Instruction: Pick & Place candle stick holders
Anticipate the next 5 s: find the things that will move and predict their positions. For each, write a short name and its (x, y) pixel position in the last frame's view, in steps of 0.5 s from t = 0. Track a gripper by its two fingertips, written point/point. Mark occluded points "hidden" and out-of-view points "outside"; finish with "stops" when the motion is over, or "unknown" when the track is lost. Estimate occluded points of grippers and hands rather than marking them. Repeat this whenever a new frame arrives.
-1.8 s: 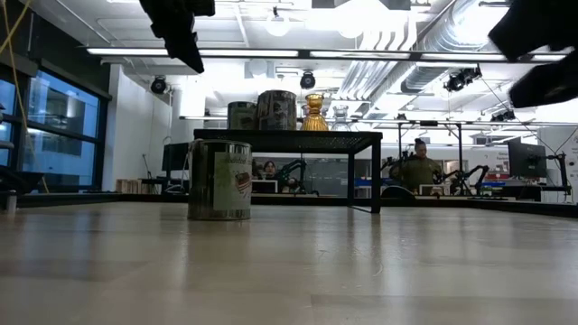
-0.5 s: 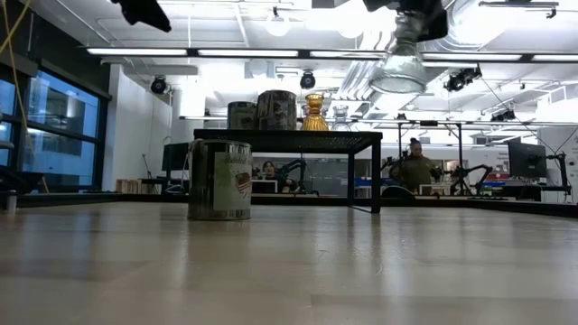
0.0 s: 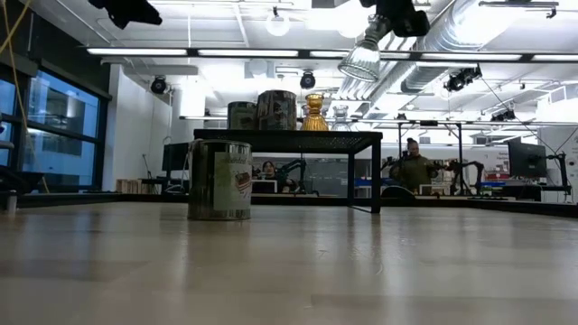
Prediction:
clear glass candlestick holder: (366, 51) (348, 69) (350, 95) (354, 97) (351, 64) (354, 63) (355, 91) (349, 107) stops
robot's left gripper: (163, 21)/(160, 15) (164, 28)/(161, 21) (158, 24)/(155, 18) (155, 31)/(152, 24) stops
robot's right gripper: (377, 35)/(378, 37) (360, 55)/(361, 56) (357, 82)/(358, 83) (361, 84)/(363, 85) (357, 50)/(358, 51) (361, 47)/(362, 48) (361, 82)/(362, 83) (355, 93)/(356, 94) stops

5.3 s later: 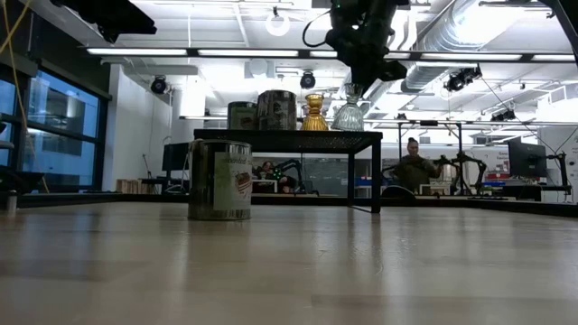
robot's left gripper: (157, 30)/(155, 25) (157, 30)/(155, 24) (157, 30)/(155, 24) (157, 30)/(155, 24) (157, 30)/(155, 25) (157, 31)/(155, 25) (157, 30)/(155, 24) (159, 38)/(157, 31) (165, 43)/(165, 36) (167, 48)/(168, 41) (186, 47)/(188, 39)
robot's right gripper: (356, 96)/(357, 97) (352, 101)/(354, 102) (351, 101)/(355, 103) (343, 100)/(347, 102) (343, 100)/(347, 103) (346, 96)/(352, 99) (356, 64)/(364, 69) (370, 36)/(376, 41) (358, 20)/(362, 26) (367, 34)/(368, 46) (423, 28)/(415, 46)

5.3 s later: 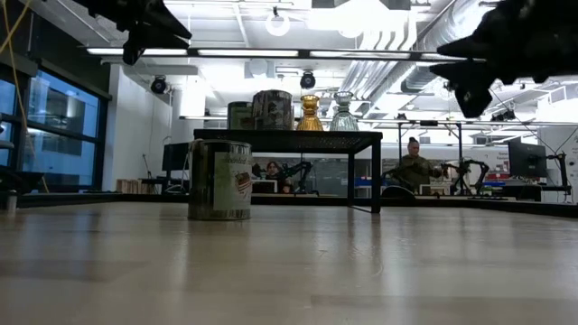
robot's left gripper: (189, 45)/(191, 36) (190, 47)/(193, 38) (190, 47)/(193, 38) (192, 52)/(195, 43) (194, 55)/(197, 46) (202, 74)/(205, 65) (205, 86)/(209, 76) (204, 97)/(209, 89) (190, 123)/(199, 119) (189, 139)/(199, 135) (195, 148)/(205, 145)
robot's right gripper: (437, 49)/(430, 64) (452, 60)/(443, 74) (459, 66)/(451, 79) (460, 75)/(452, 86) (452, 84)/(446, 94) stops

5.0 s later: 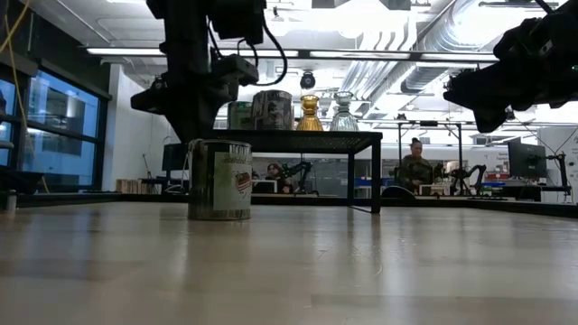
scented candle tin with cake label: (219, 180) (223, 180) (214, 179) (211, 176) (204, 138) (197, 99) (203, 74) (215, 75) (214, 84) (220, 91) (225, 99)
robot's left gripper: (195, 148)/(205, 145) (196, 155)/(206, 152) (190, 155)/(191, 155) (188, 155)/(188, 155) (183, 134)/(183, 134) (185, 92)/(185, 92) (202, 53)/(202, 53) (209, 58)/(209, 58) (207, 70)/(207, 70) (207, 77)/(207, 77) (218, 88)/(218, 88)

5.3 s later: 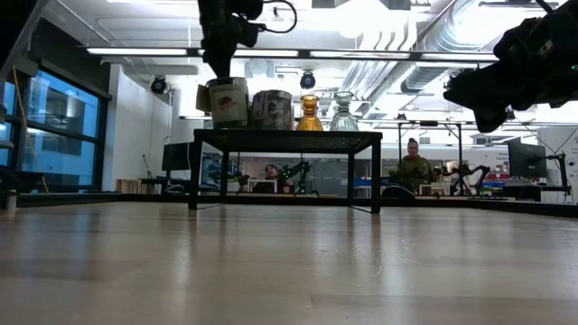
robot's left gripper: (226, 87)/(226, 87) (229, 93)/(229, 93) (231, 96)/(231, 96) (234, 102)/(234, 102) (234, 103)/(234, 103) (233, 103)/(233, 103) (232, 92)/(233, 91) (250, 57)/(251, 54) (267, 42)/(267, 38) (246, 58)/(245, 52) (197, 77)/(194, 71)

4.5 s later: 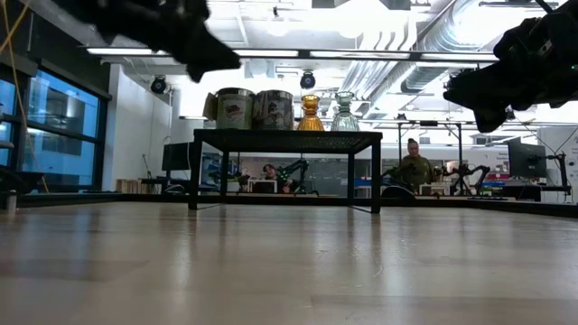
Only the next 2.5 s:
robot's left gripper: (246, 58)/(245, 52) (197, 77)/(194, 71) (158, 57)/(152, 50) (144, 83)/(136, 76) stops

